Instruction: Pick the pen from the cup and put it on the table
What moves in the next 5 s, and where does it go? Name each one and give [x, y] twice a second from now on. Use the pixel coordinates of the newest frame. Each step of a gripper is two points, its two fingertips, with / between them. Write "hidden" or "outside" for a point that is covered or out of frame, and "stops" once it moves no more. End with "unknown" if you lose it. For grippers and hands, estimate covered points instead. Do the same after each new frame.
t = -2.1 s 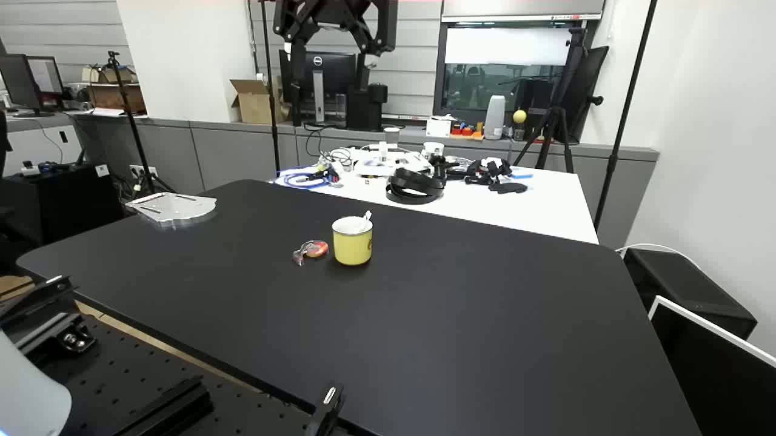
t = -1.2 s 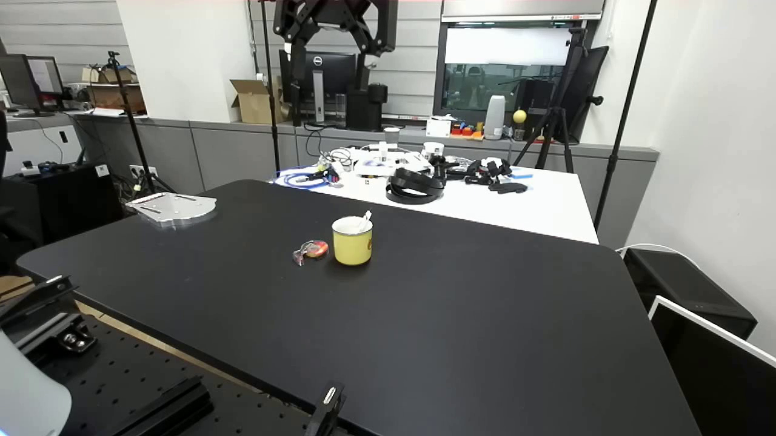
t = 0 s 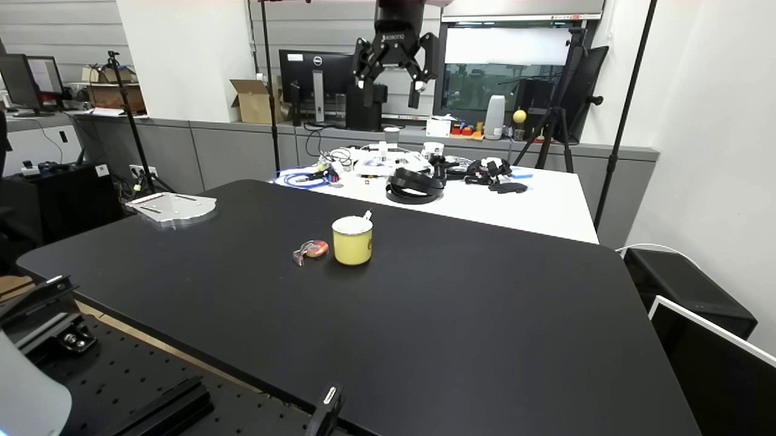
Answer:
gripper: [412, 107]/[369, 105] [403, 134]/[374, 131] [395, 156]/[379, 150] [398, 182]/[387, 176] [393, 194]/[383, 190] [386, 202]/[377, 198] [384, 207]/[375, 203] [382, 213]/[372, 209] [378, 214]/[370, 210] [372, 218]/[369, 216] [372, 217]/[371, 217]

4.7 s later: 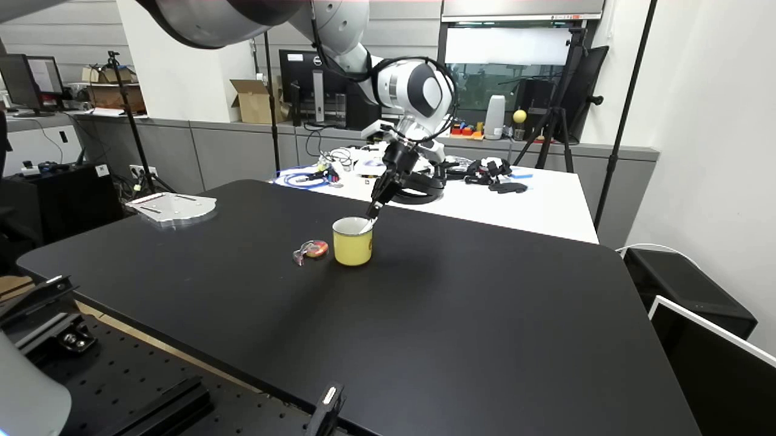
white and black pen: [358, 235] [360, 236] [364, 228] [373, 205] [390, 195] [418, 200] [426, 235] [430, 268] [425, 284] [428, 291] [429, 292]
gripper: [371, 217]/[370, 217] [373, 218]/[372, 217] [377, 206]/[376, 206] [383, 187]/[382, 186] [401, 172]/[400, 172] [431, 176]/[430, 176] [450, 212]/[449, 211] [451, 250]/[450, 249] [446, 271]/[446, 270] [454, 270]/[452, 266] [471, 260]/[467, 247]

